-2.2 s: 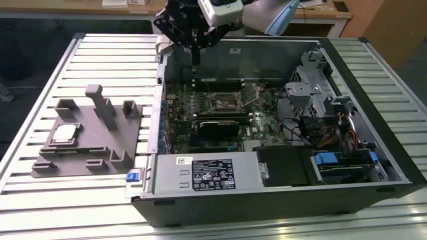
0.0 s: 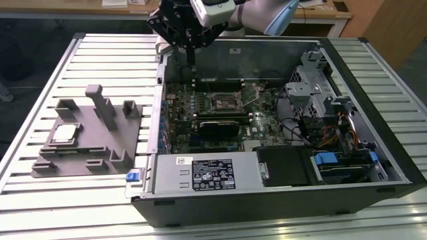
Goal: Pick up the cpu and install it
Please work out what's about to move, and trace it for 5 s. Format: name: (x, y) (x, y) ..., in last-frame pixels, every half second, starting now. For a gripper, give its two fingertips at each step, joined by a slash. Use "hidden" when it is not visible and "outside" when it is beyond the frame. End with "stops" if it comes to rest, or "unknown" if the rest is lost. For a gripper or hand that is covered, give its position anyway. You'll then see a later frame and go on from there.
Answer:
gripper: (193, 70)/(192, 70) (191, 70)/(190, 70) (189, 70)/(189, 70) (188, 70)/(188, 70) (187, 70)/(186, 70) (185, 70)/(185, 70) (183, 70)/(183, 70) (181, 70)/(181, 70) (180, 70)/(179, 70) (178, 70)/(177, 70) (175, 70)/(175, 70)

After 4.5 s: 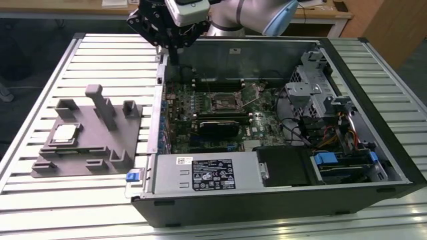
gripper: (178, 70)/(177, 70) (175, 70)/(175, 70) (173, 70)/(172, 70) (170, 71)/(170, 71) (168, 71)/(167, 71) (165, 71)/(165, 71) (162, 71)/(162, 71) (158, 71)/(158, 71) (154, 71)/(153, 71) (149, 71)/(149, 71) (145, 72)/(144, 72)

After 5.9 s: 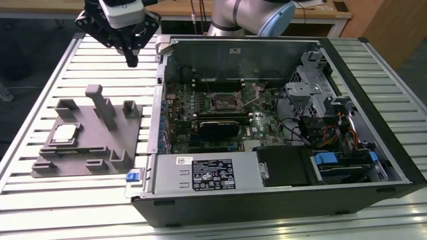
gripper: (138, 72)/(138, 72) (135, 73)/(134, 73) (131, 75)/(131, 75) (127, 76)/(127, 76) (122, 77)/(122, 77) (118, 78)/(117, 78) (113, 79)/(113, 79) (109, 80)/(109, 80) (104, 81)/(104, 81) (100, 83)/(100, 83) (96, 85)/(96, 85)

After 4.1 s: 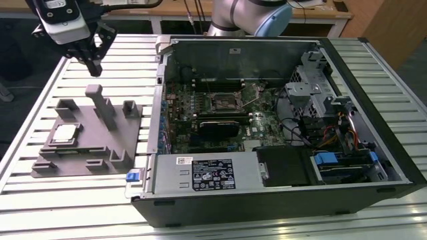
gripper: (103, 82)/(103, 82) (99, 83)/(99, 83) (96, 85)/(95, 85) (92, 86)/(92, 86) (90, 87)/(90, 87) (87, 88)/(87, 88) (84, 89)/(84, 89) (82, 90)/(81, 90) (78, 92)/(78, 92) (76, 94)/(75, 94) (74, 96)/(74, 96)

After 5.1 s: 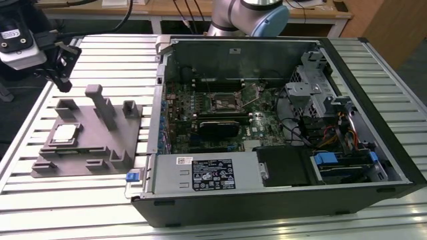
gripper: (74, 97)/(73, 97) (73, 99)/(73, 99) (73, 101)/(73, 101) (73, 101)/(73, 101) (72, 101)/(72, 101) (72, 101)/(71, 101) (71, 102)/(71, 102) (71, 103)/(71, 103) (71, 104)/(70, 104) stops

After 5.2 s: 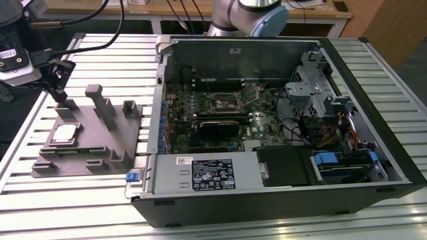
gripper: (69, 107)/(69, 107) (68, 108)/(68, 108) (67, 109)/(67, 109) (67, 110)/(66, 110) (66, 111)/(66, 111) (67, 112)/(67, 112) (68, 113)/(68, 113) (68, 114)/(68, 114) stops

